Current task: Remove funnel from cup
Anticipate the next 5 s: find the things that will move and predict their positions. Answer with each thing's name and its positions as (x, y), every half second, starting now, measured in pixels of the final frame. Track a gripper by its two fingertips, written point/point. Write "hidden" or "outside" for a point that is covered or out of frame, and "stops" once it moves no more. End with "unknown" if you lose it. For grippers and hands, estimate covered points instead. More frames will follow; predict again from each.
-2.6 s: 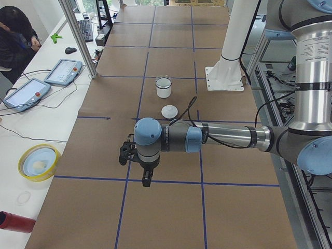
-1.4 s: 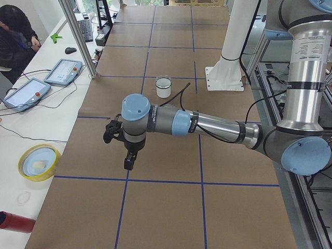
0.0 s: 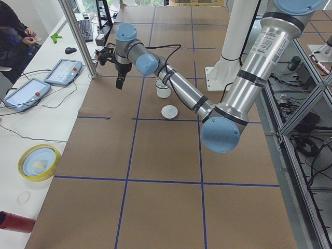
clear glass funnel: (163, 81) (163, 81) (163, 81) (163, 81) (163, 81) (164, 80) (160, 79) (144, 78) (128, 77) (117, 83) (113, 99)
robot's left gripper: (131, 82)/(133, 69) (152, 74)/(150, 64) (160, 77)/(157, 69) (163, 80)/(160, 72) (164, 81)/(161, 74) (163, 78)/(162, 77) (164, 72)/(164, 72) (150, 56)/(150, 55) (126, 55)/(126, 55) (109, 78)/(108, 78) (109, 92)/(109, 91)

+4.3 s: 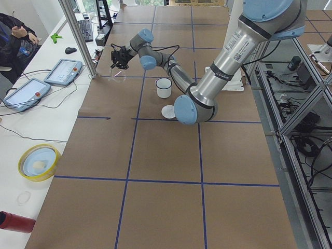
clear glass funnel: (118, 77) (114, 92) (113, 100) (114, 101) stops
robot's left gripper: (114, 68)/(114, 67) (108, 88)/(107, 87) (111, 94)/(110, 93) (113, 96)/(110, 93) (120, 89)/(113, 77) (139, 90)/(136, 78) (157, 94)/(156, 83) (166, 102)/(166, 92) (169, 115)/(169, 104) (171, 116)/(171, 105) (171, 112)/(172, 102)

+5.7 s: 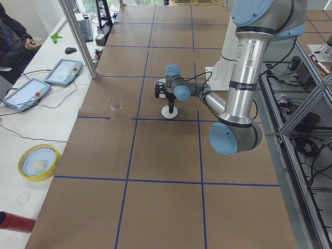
white round lid: (169, 112) (169, 112) (169, 112) (169, 112) (169, 112) (169, 112) (169, 112) (169, 112) (170, 111) (170, 109) (168, 104)
robot's left gripper: (171, 113)/(171, 103) (172, 115)/(172, 106) (172, 114)/(172, 106) (171, 113)/(171, 106) (170, 113)/(170, 106) (169, 114)/(169, 106) (168, 113)/(168, 105) (168, 113)/(168, 106) (169, 112)/(169, 108) (169, 110)/(169, 106) (167, 103)/(167, 99)

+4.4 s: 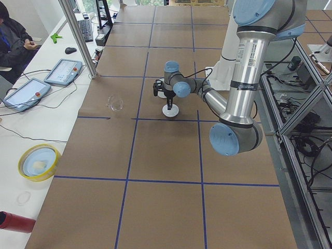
white round lid: (170, 110) (168, 105) (166, 97) (164, 88) (162, 80) stops
robot's left gripper: (169, 110)/(169, 106) (168, 105)/(168, 101) (162, 87)/(161, 84) (160, 78)/(159, 75) (161, 80)/(161, 77) (163, 80)/(163, 77) (163, 81)/(163, 77) (163, 81)/(163, 78) (163, 82)/(162, 79) (163, 83)/(161, 77) (159, 80)/(158, 71)

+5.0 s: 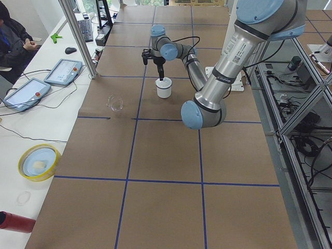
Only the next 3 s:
robot's left gripper: (159, 80)/(158, 71) (133, 99)/(138, 88) (119, 157)/(128, 141) (144, 191)/(148, 172) (146, 194)/(151, 174) stops

